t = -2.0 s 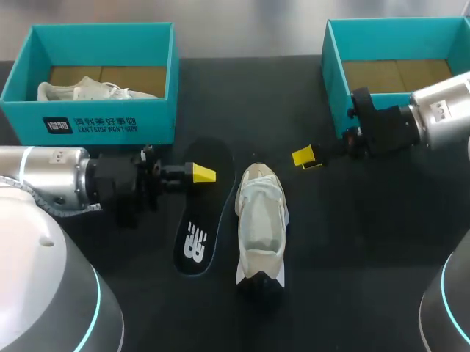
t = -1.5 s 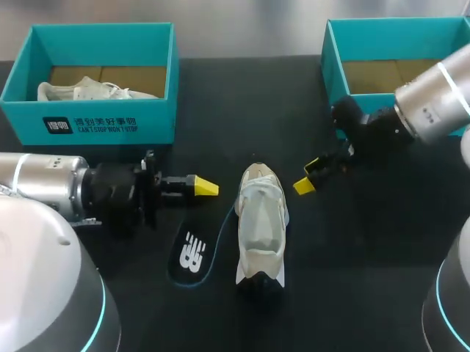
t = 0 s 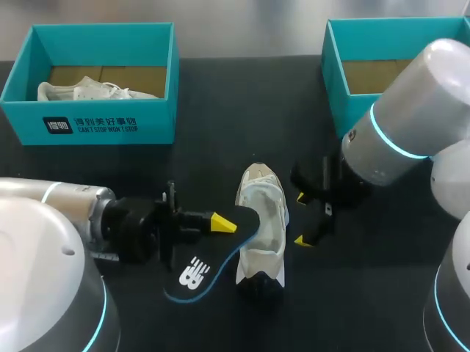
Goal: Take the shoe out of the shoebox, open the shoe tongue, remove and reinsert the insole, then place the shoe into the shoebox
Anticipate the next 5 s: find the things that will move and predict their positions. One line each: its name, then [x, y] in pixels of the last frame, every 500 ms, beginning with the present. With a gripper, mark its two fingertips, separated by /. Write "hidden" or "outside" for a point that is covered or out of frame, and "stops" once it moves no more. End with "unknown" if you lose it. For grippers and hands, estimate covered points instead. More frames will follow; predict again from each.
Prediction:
black insole: [211, 252] [223, 251] [225, 250] [233, 248] [240, 248] [244, 248] [247, 249] [242, 249] [245, 251] stops
robot's left gripper: [234, 227]/[234, 231] [244, 232]/[244, 236] [246, 232]/[246, 236] [253, 234]/[253, 238] [258, 235]/[258, 239] [261, 236]/[261, 240] [263, 238]/[263, 241] [260, 238]/[260, 241] [262, 238]/[262, 241] [262, 239]/[261, 242] [259, 235]/[259, 238]
robot's right gripper: [298, 238]/[300, 200] [293, 244]/[295, 208] [294, 249]/[296, 214] [287, 253]/[290, 218] stops

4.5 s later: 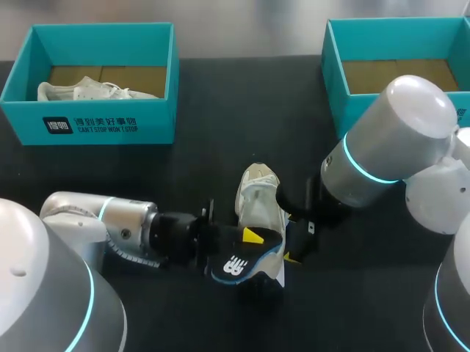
black insole: [245, 253] [245, 250] [247, 247] [251, 242] [255, 237] [259, 235] [260, 234] [260, 236] [259, 238] [261, 236] [263, 235]
robot's left gripper: [262, 239]/[261, 242] [259, 235]/[259, 238] [258, 233]/[258, 236] [261, 231]/[261, 234] [263, 226]/[263, 229] [264, 222]/[264, 225] [264, 220]/[263, 223] [265, 221]/[265, 224] [265, 220]/[263, 232] [265, 221]/[264, 232] [268, 229]/[267, 232]

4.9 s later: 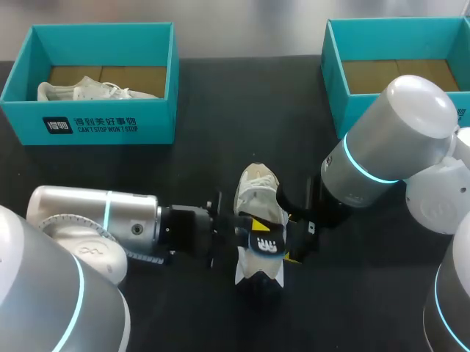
black insole: [262, 234] [263, 234] [259, 229] [259, 228] [261, 225] [259, 224] stops

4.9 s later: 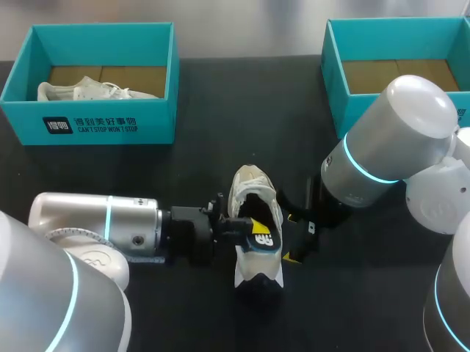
robot's left gripper: [267, 228]/[266, 231] [264, 226]/[263, 229] [267, 218]/[263, 239] [262, 227]/[260, 239] [260, 227]/[259, 229] [265, 224]/[264, 227] [270, 217]/[266, 236] [267, 232]/[266, 235] [266, 228]/[265, 231] [273, 220]/[270, 236] [267, 233]/[267, 236]

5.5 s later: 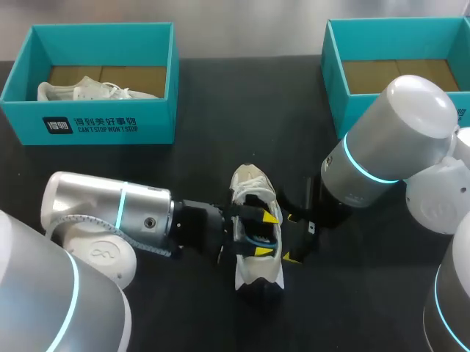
black insole: [257, 218] [263, 222] stops
robot's left gripper: [277, 220]/[271, 243] [274, 208]/[265, 246] [278, 215]/[265, 249] [266, 217]/[248, 248] [248, 205]/[223, 235] [225, 185]/[196, 206] [208, 177]/[188, 184] [200, 176]/[199, 176] [232, 195]/[231, 195] [242, 203]/[241, 202] [250, 235]/[249, 235]
robot's right gripper: [286, 254]/[290, 218] [292, 249]/[295, 214] [305, 246]/[307, 211] [320, 240]/[319, 205] [330, 242]/[329, 206] [358, 233]/[357, 198] [375, 233]/[372, 196] stops

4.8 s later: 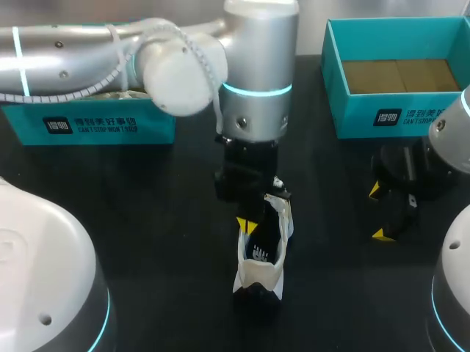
robot's left gripper: [248, 226]/[247, 226] [251, 247]/[251, 247] [252, 261]/[251, 261] [251, 261]/[250, 261] [252, 272]/[251, 271] [259, 266]/[259, 266] [261, 266]/[260, 266] [258, 265]/[258, 265] [265, 259]/[265, 259] [262, 251]/[262, 251] [263, 241]/[255, 240]

